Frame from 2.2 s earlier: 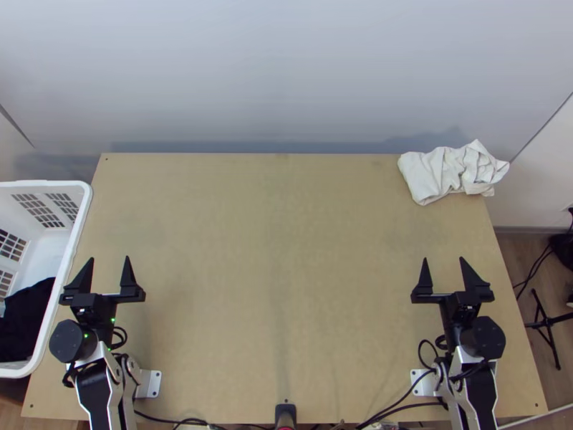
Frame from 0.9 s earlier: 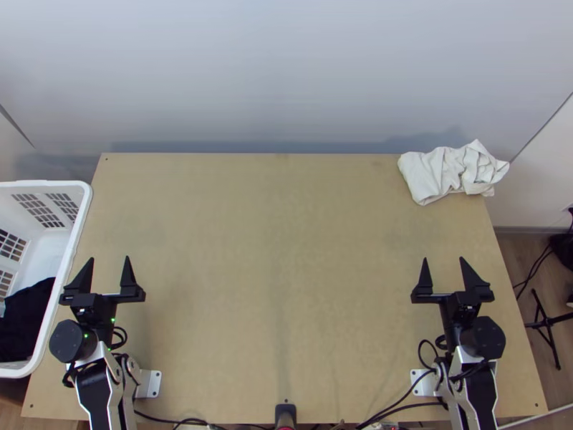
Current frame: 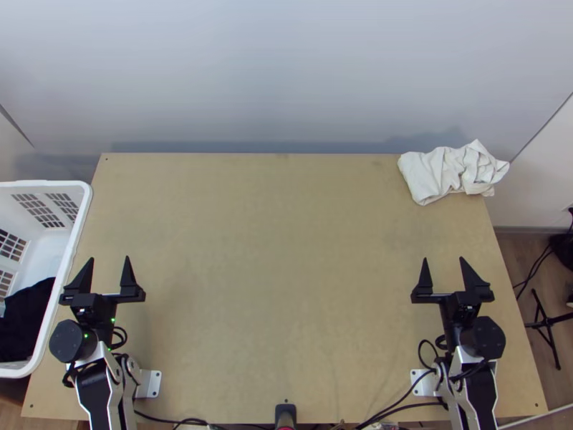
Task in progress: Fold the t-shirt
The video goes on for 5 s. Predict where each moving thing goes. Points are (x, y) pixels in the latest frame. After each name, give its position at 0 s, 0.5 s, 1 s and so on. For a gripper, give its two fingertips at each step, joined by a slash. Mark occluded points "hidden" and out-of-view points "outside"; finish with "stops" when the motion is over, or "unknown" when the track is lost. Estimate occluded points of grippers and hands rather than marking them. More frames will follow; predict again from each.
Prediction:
robot's left gripper: (103, 260)/(138, 260) (103, 260)/(138, 260) (102, 260)/(137, 259) (85, 243)/(121, 240) (69, 198)/(106, 195) (68, 173)/(104, 166) (14, 200)/(49, 185) outside/(15, 235) outside/(14, 258) (0, 292)/(27, 276) (25, 294)/(49, 278)
robot's right gripper: (424, 258)/(462, 257) (424, 258)/(462, 257) (429, 255)/(466, 258) (448, 229)/(489, 232) (447, 158)/(494, 156) (400, 158)/(442, 151) (330, 188)/(365, 170) (309, 203)/(341, 182) (305, 211)/(336, 188) (308, 206)/(340, 184) (309, 199)/(341, 179)

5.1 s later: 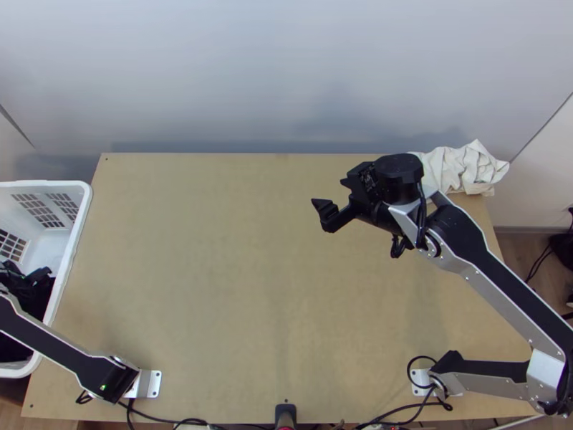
black t-shirt: (20, 321) (20, 319) (26, 261) (28, 232) (31, 218) (41, 205) (55, 200) (81, 189) (107, 179) (237, 186) (285, 217)
robot's left gripper: (30, 293)/(51, 281) (29, 283)/(29, 283) outside outside outside outside outside outside (50, 45)/(50, 45) (194, 105)/(194, 105) (300, 130)/(300, 130)
robot's right gripper: (309, 199)/(341, 179) (311, 196)/(344, 177) (313, 197)/(345, 178) (321, 200)/(354, 181) (327, 207)/(360, 189) (329, 209)/(361, 190) (333, 212)/(365, 194) (341, 214)/(374, 197) (354, 217)/(388, 203) (369, 226)/(403, 214) (384, 230)/(417, 224)

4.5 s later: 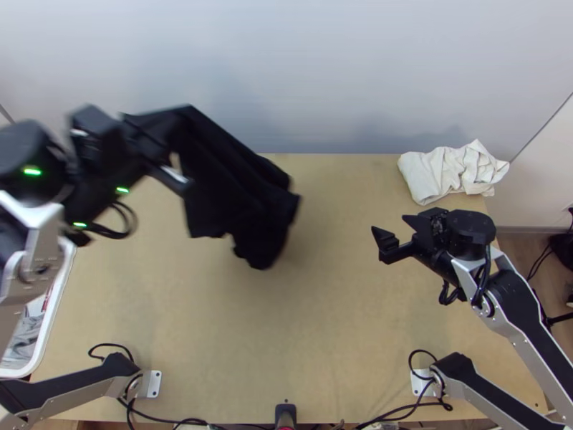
black t-shirt: (237, 186) (285, 217) (307, 217) (320, 215) (289, 198) (270, 200) (264, 202) (258, 205) (254, 207) (254, 207) (264, 213)
robot's left gripper: (194, 105)/(194, 105) (300, 130)/(300, 130) (356, 119)/(356, 119) (321, 135)/(321, 135) (236, 127)/(236, 127) (192, 158)/(192, 158) (175, 193)/(202, 201) (157, 204)/(190, 211) (122, 216)/(158, 221) (107, 218)/(145, 222) (102, 220)/(140, 223)
robot's right gripper: (369, 226)/(403, 214) (384, 230)/(417, 224) (393, 240)/(426, 237) (392, 248)/(423, 245) (387, 251)/(417, 247) (366, 264)/(393, 258) (340, 260)/(364, 251) (301, 264)/(324, 252) (290, 250)/(314, 240) (295, 237)/(299, 235) (298, 199)/(299, 199)

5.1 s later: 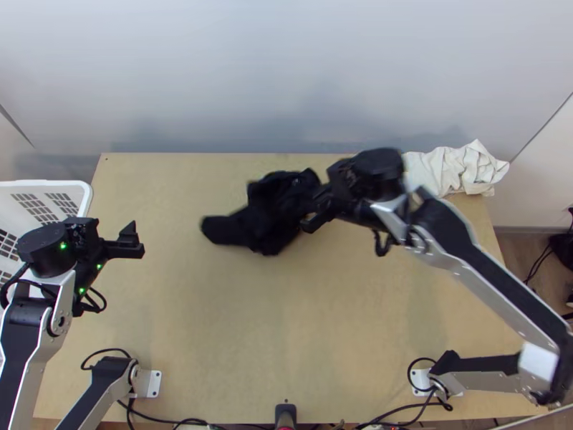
black t-shirt: (267, 214) (283, 221) (289, 196) (305, 216) (298, 235) (292, 250) (287, 248) stops
robot's left gripper: (101, 219)/(140, 222) (111, 205)/(149, 210) (110, 200)/(148, 205) (108, 192)/(146, 198) (102, 198)/(140, 202) (100, 199)/(138, 201) (97, 206)/(134, 207) (102, 212)/(139, 213) (102, 217)/(138, 217) stops
robot's right gripper: (297, 192)/(298, 191) (286, 157)/(287, 156) (322, 87)/(323, 86) (282, 133)/(283, 132) (257, 196)/(258, 196) (232, 210)/(235, 208) (247, 210)/(277, 196) (279, 198)/(308, 190) (268, 193)/(295, 185) (263, 208)/(283, 199) (270, 191)/(270, 191)

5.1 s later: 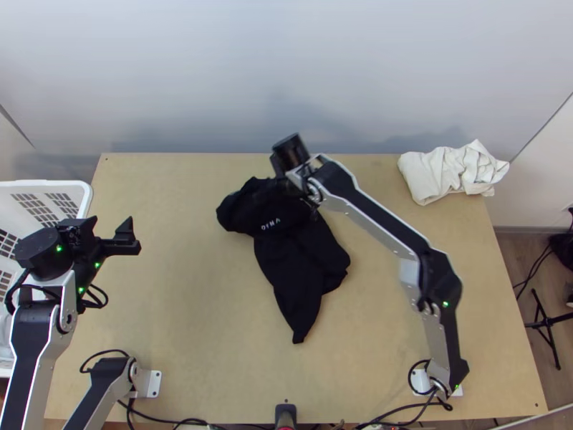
black t-shirt: (287, 246) (287, 233) (290, 224) (293, 216) (294, 215) (293, 215) (293, 215) (289, 209) (282, 187) (278, 181) (271, 192)
robot's left gripper: (100, 216)/(137, 218) (102, 211)/(139, 214) (105, 211)/(141, 213) (158, 212)/(190, 221) (251, 254)/(275, 274) (308, 271)/(332, 293) (321, 262)/(347, 280) (319, 251)/(319, 251) (270, 223)/(270, 223) (191, 187)/(191, 187) (167, 210)/(177, 199)
robot's right gripper: (271, 184)/(271, 184) (265, 128)/(265, 128) (281, 99)/(281, 99) (307, 77)/(307, 77) (307, 75)/(307, 75) (305, 74)/(305, 74) (305, 76)/(305, 76) (305, 75)/(305, 75) (324, 54)/(324, 54) (339, 68)/(339, 68) (324, 111)/(324, 111)

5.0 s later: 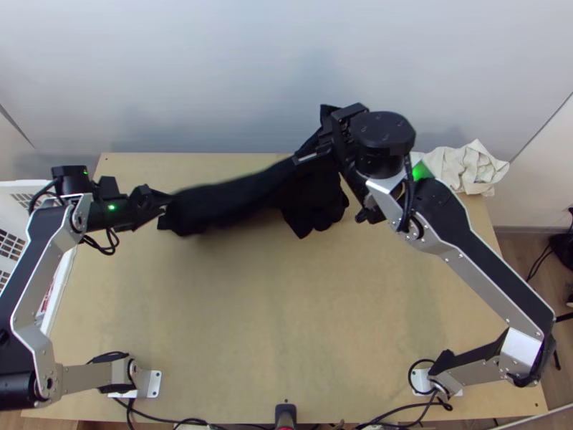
robot's left gripper: (167, 210)/(177, 199) (166, 224)/(181, 211) (193, 259)/(214, 272) (233, 268)/(251, 293) (235, 255)/(254, 278) (242, 270)/(242, 270) (234, 267)/(238, 271) (252, 264)/(269, 281) (237, 249)/(254, 264) (236, 230)/(236, 230) (134, 160)/(134, 160)
robot's right gripper: (324, 111)/(324, 111) (338, 110)/(338, 110) (344, 109)/(344, 109) (342, 109)/(343, 109) (343, 107)/(343, 107) (341, 103)/(341, 103) (337, 101)/(337, 101) (334, 101)/(335, 101) (335, 100)/(335, 100) (334, 101)/(334, 101) (368, 84)/(368, 84)

